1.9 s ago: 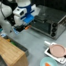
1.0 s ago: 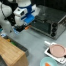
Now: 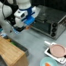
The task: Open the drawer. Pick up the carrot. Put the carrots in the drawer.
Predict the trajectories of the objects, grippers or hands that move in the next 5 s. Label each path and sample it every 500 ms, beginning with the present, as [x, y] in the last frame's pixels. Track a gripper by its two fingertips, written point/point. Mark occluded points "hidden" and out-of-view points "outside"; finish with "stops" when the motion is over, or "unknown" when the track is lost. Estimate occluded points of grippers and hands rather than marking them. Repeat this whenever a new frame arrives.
grey drawer: [13, 49] [13, 49] [13, 49] [13, 49] [13, 49] [13, 49] [13, 49] [13, 49] [13, 49] [13, 49] [15, 48]
gripper: [26, 28]/[32, 23] [23, 30]/[29, 25] [19, 31]/[26, 26] [16, 36]/[23, 30] [15, 39]/[22, 33] [16, 42]/[23, 36] [17, 42]/[23, 37] [17, 44]/[24, 38] [18, 45]/[24, 39] [19, 45]/[26, 39] [22, 44]/[28, 38]

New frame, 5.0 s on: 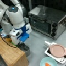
grey drawer: [15, 48] [17, 45] [19, 44] [19, 44] stops
gripper: [22, 44]/[28, 38] [25, 42]/[30, 36] [26, 40]/[32, 35] [27, 40]/[32, 35] [27, 39]/[33, 34] [26, 40]/[32, 35] [25, 41]/[32, 36] [26, 41]/[33, 36] [28, 43]/[35, 38] [31, 45]/[38, 39] [33, 46]/[40, 40]

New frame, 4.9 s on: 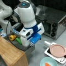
gripper: [32, 46]/[39, 40] [36, 50]/[43, 43] [40, 55]/[47, 48] [41, 58]/[48, 51] [41, 60]/[48, 53] [40, 64]/[46, 56] outside/[49, 59] outside/[50, 60] outside/[50, 60] outside/[50, 60] outside/[50, 60]

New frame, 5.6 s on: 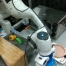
gripper: outside/[51, 61] outside/[51, 62] outside/[52, 62] outside/[52, 62] outside/[52, 62] outside/[51, 63] outside/[51, 64] outside/[51, 64] outside/[51, 64] outside/[51, 64] [49, 65]/[51, 62]

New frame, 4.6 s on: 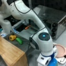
orange carrot: hidden hidden hidden hidden [51, 58] [50, 55] [49, 52] [45, 48] [40, 46] [38, 44] [35, 42]
gripper: outside/[51, 63] [49, 65]/[51, 62] [49, 64]/[51, 60] [48, 61]/[51, 58] [48, 59]/[51, 56] [48, 56]/[50, 53] [46, 53]/[48, 50] [41, 49]/[44, 46] [37, 47]/[39, 44] [34, 45]/[37, 42] [32, 43]/[35, 40]

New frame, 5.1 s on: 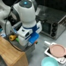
orange carrot: [34, 42] [30, 40] [29, 39] [25, 40] [25, 40] [25, 40] [25, 41] [23, 42] [23, 42] [24, 42] [24, 42]
gripper: [31, 43]/[34, 40] [27, 40]/[30, 38] [26, 40]/[28, 38] [22, 42]/[24, 39] [22, 42]/[24, 39] [23, 42]/[24, 39] [24, 43]/[24, 40] [24, 44]/[23, 42] [27, 44]/[25, 41] [29, 43]/[26, 42] [27, 43]/[24, 41]

